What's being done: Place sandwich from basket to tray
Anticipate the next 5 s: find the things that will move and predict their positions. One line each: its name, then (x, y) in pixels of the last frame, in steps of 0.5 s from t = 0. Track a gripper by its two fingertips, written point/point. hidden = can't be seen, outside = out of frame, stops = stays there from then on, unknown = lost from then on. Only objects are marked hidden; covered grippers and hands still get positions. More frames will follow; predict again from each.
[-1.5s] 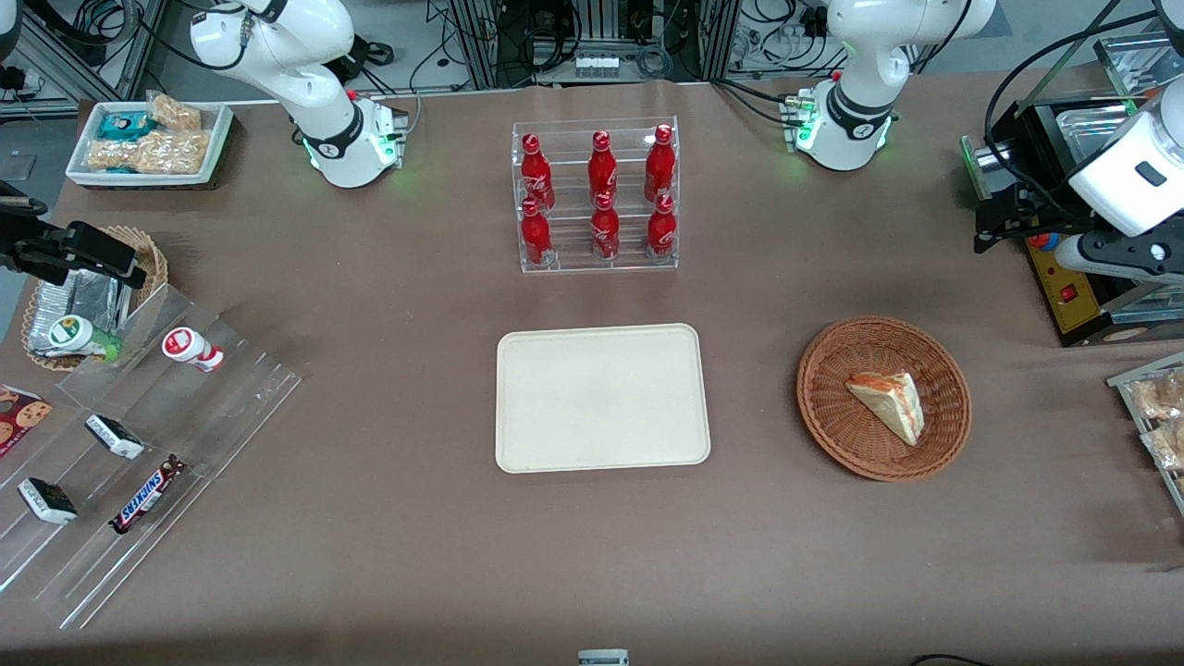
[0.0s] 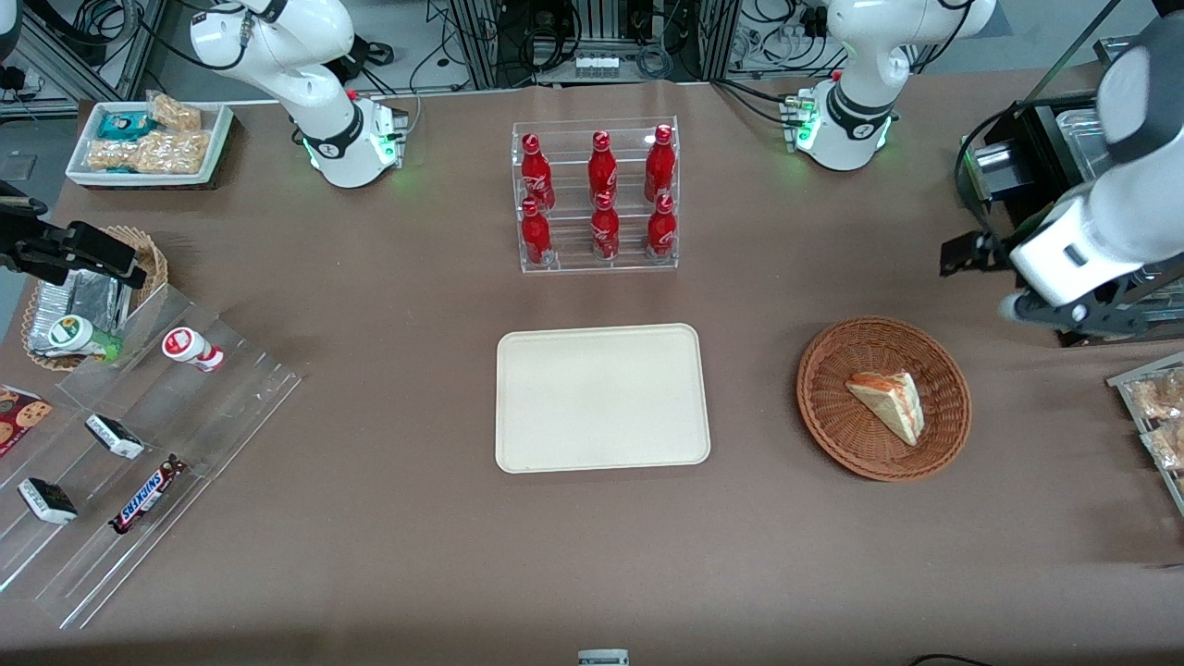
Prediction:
triangular sandwich: (890, 403) (890, 403) (890, 403) (890, 403) (890, 403) (829, 409) (752, 415) (659, 416) (615, 406) (603, 403) (603, 403)
gripper: (944, 271)/(1013, 281) (891, 327)/(948, 331) (895, 366)/(937, 342) (898, 401)/(921, 361) (878, 414)/(900, 376) (853, 395)/(863, 384) (745, 388)/(753, 383) (647, 385)/(656, 384) (605, 374)/(613, 374) (585, 376)/(616, 376) (632, 351)/(692, 342)

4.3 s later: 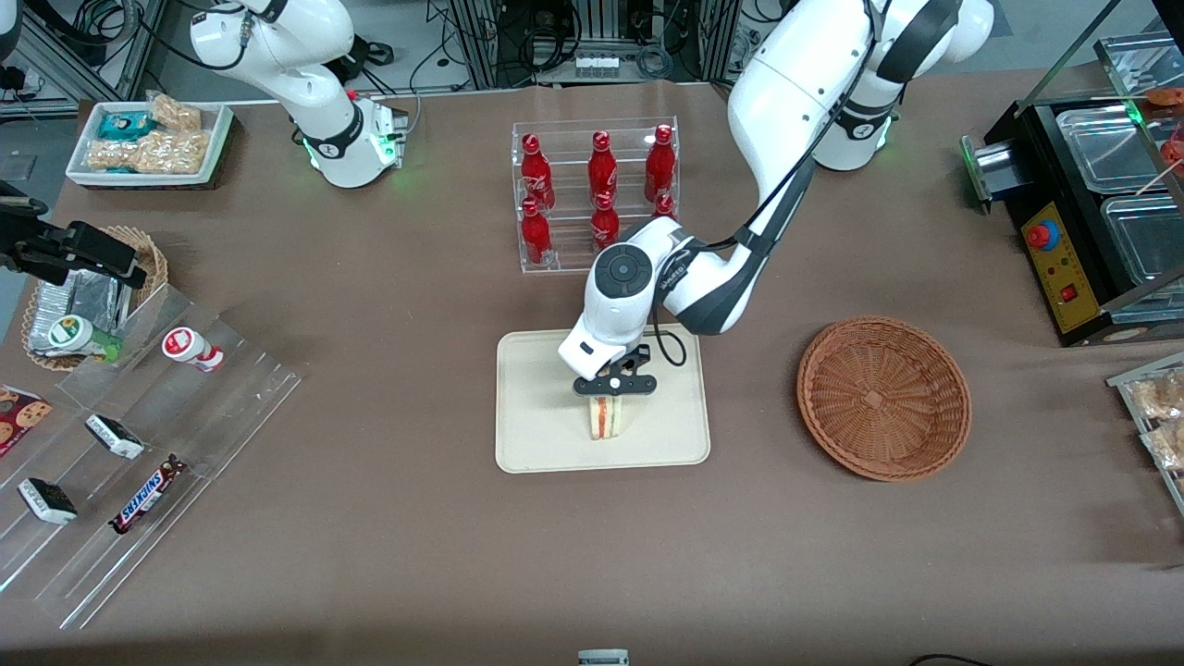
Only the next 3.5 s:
gripper: (597, 375)/(612, 374) (588, 358)/(643, 355) (701, 370)/(761, 355) (834, 339)/(898, 329) (926, 293)/(998, 289) (992, 255)/(1070, 255) (982, 253)/(1059, 254) (980, 253)/(1057, 254)

